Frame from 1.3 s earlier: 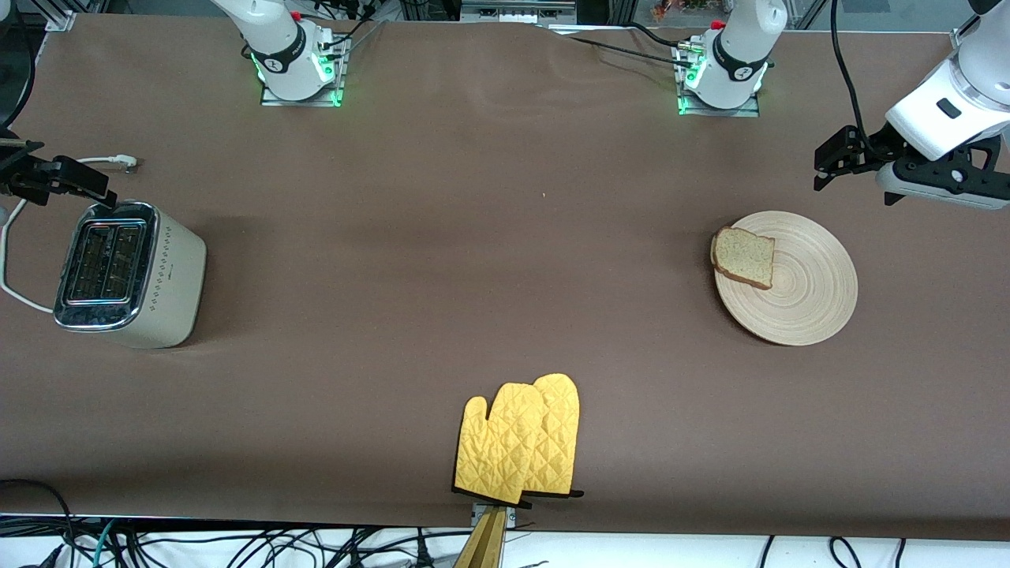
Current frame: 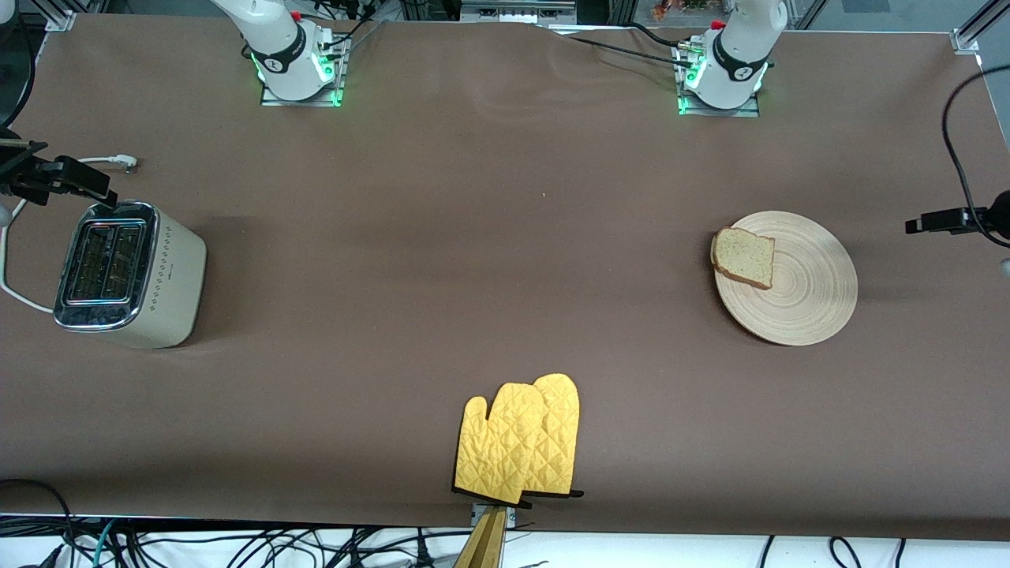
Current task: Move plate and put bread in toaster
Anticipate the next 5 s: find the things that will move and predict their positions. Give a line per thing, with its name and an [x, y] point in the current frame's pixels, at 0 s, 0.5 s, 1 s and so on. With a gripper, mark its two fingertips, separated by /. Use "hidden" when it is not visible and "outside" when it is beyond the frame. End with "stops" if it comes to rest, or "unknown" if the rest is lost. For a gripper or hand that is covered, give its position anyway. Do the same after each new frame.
round wooden plate: [784, 278] [784, 278] [784, 278] [783, 278] [778, 279] [728, 292] [611, 298] [505, 292] [445, 279] stops
slice of bread: [743, 257] [743, 257] [743, 257] [742, 257] [736, 257] [689, 265] [574, 270] [469, 268] [409, 261] stops
robot's left gripper: [908, 228]/[949, 228] [869, 245]/[882, 251] [838, 249]/[845, 257] [824, 259]/[826, 265] [819, 266]/[820, 268] [778, 285]/[778, 286] [692, 296]/[692, 297] [546, 287]/[547, 288] [487, 261]/[490, 262] [503, 272]/[522, 275] [627, 298]/[648, 301]
robot's right gripper: [50, 200]/[112, 202] [53, 200]/[115, 201] [53, 200]/[116, 201] [53, 200]/[116, 201] [53, 200]/[115, 201] [52, 200]/[114, 201] [49, 200]/[111, 202] [47, 201]/[109, 204] [85, 204]/[142, 206] [204, 234]/[249, 235] [308, 253]/[344, 264]

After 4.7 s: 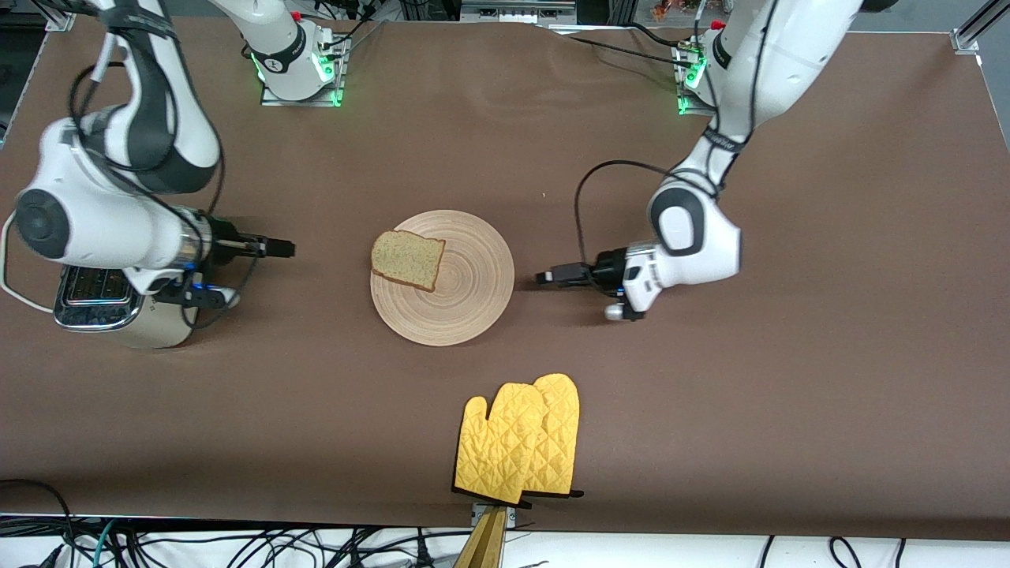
slice of bread: [407, 259] [407, 259] [407, 259] [409, 259] [407, 257] [327, 248] [178, 228] [99, 229] [86, 239] [91, 252] [101, 263]
robot's left gripper: [537, 280]/[557, 282] [698, 317]/[716, 318] [802, 271]/[836, 284] [861, 196]/[921, 201] [821, 190]/[885, 185] [821, 190]/[884, 185] [833, 194]/[892, 187] stops
robot's right gripper: [247, 245]/[290, 250] [330, 254]/[364, 263] [353, 250]/[383, 257] [375, 252]/[381, 254] [378, 250]/[381, 251] [297, 240]/[300, 240] [136, 220]/[140, 221] [47, 219]/[52, 220] [49, 237]/[54, 237] [50, 250]/[55, 250] [55, 254]/[92, 258]

